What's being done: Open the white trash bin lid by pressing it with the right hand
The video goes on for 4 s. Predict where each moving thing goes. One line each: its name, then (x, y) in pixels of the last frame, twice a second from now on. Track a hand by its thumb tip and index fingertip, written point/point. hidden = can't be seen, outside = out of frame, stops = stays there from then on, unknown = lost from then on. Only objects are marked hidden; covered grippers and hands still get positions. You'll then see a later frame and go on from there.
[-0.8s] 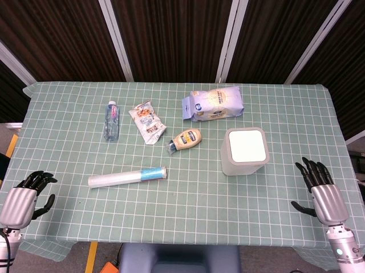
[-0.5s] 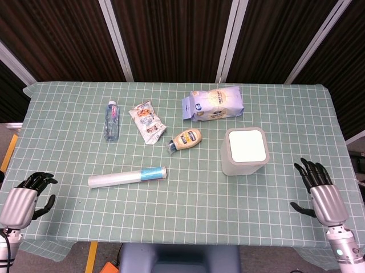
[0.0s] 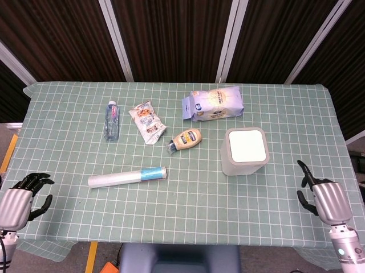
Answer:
right robot hand: (299, 192)/(298, 162) (281, 177)/(273, 151) (272, 180)/(263, 153) (267, 182)/(257, 155) (267, 183)/(257, 155) (267, 181)/(257, 153) (270, 177)/(261, 149) (287, 177)/(289, 145) (304, 184)/(318, 147)

